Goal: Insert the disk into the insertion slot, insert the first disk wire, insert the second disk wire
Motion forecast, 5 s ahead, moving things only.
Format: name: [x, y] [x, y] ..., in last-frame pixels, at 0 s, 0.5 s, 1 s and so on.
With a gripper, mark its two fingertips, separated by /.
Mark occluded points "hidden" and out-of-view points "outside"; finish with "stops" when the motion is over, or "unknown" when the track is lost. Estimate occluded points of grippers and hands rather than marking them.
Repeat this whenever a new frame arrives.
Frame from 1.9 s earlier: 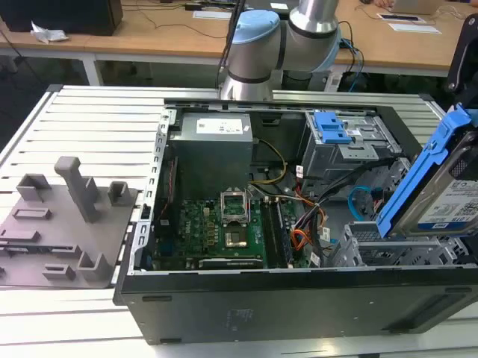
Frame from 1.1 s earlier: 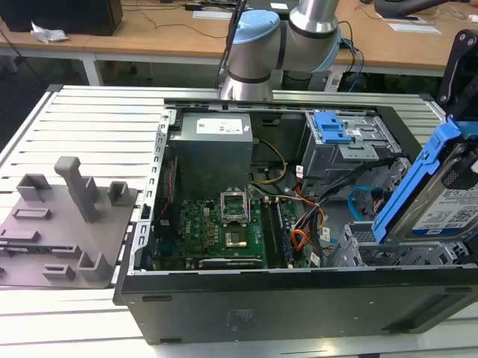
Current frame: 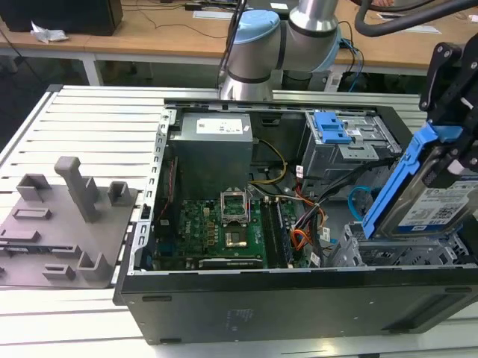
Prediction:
hard drive in blue caddy: [429, 187] [422, 188] [417, 191] [412, 195] [407, 201] [401, 208] [396, 215] [396, 216] [389, 235] [387, 243] [387, 243]
gripper: [405, 160]/[420, 181] [392, 163]/[405, 182] [386, 166]/[399, 185] [382, 172]/[394, 191] [376, 181]/[388, 200] [371, 190]/[382, 209] [368, 197]/[378, 215] [367, 198]/[377, 216] [366, 195]/[379, 219] [367, 199]/[376, 216] [371, 207]/[372, 208]

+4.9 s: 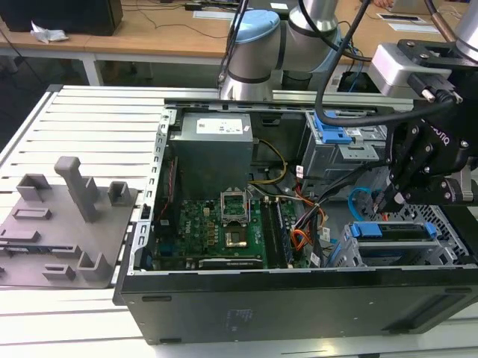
gripper: [371, 207]/[372, 208] [373, 207]/[373, 208] [380, 212]/[380, 213] [390, 215]/[391, 215] [392, 215]/[392, 215] [392, 215]/[393, 215] [392, 215]/[393, 215] [388, 206]/[398, 224] [383, 199]/[393, 216] [376, 180]/[385, 194] [375, 186]/[384, 200]

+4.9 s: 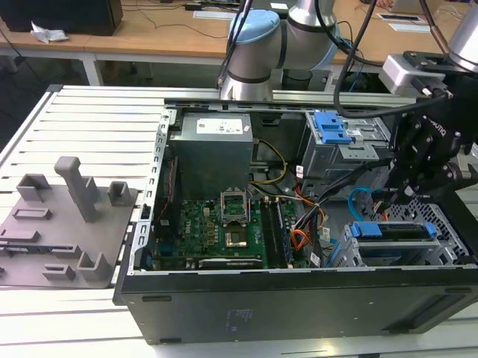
multicolored power cable with black connector: [385, 202] [385, 202] [385, 202] [386, 203] [389, 208] [395, 214] [397, 216] stops
gripper: [375, 185]/[384, 199] [374, 188]/[383, 202] [374, 188]/[382, 202] [377, 193]/[379, 197] [378, 196]/[381, 200] [388, 212]/[390, 216] [391, 215]/[394, 219] [394, 216]/[397, 220] [395, 217]/[398, 221] stops

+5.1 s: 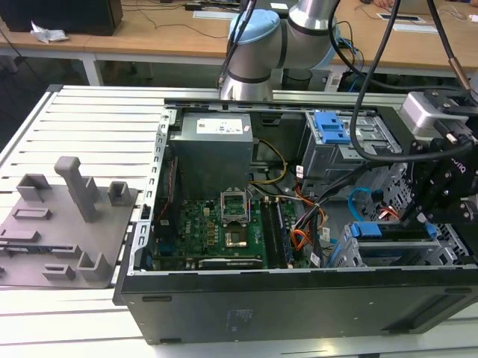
gripper: [394, 219]/[397, 224] [393, 217]/[398, 226] [400, 207]/[406, 216] [407, 203]/[408, 203] [396, 203]/[396, 204] [395, 203]/[395, 204] [395, 203]/[395, 204] [393, 201]/[397, 206] [388, 194]/[396, 207] [377, 188]/[384, 200] [362, 190]/[369, 202]

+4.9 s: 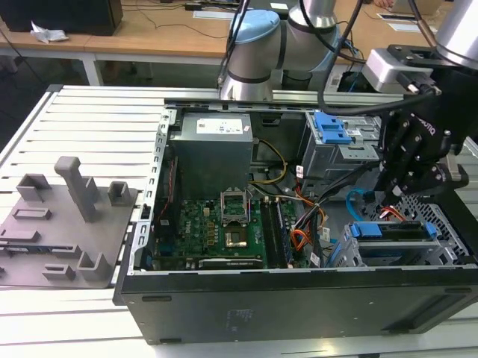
blue SATA data cable: [359, 201] [361, 201] [361, 201] [361, 201] [363, 203] [364, 205] [366, 208] [369, 212] [373, 211] stops
gripper: [364, 189]/[371, 201] [359, 190]/[367, 202] [355, 190]/[362, 201] [352, 192]/[359, 203] [352, 192]/[358, 203] [354, 196]/[356, 199] [362, 212]/[365, 216] [362, 218]/[365, 222] [368, 218]/[370, 222] [375, 216]/[378, 220] [377, 217]/[380, 221]

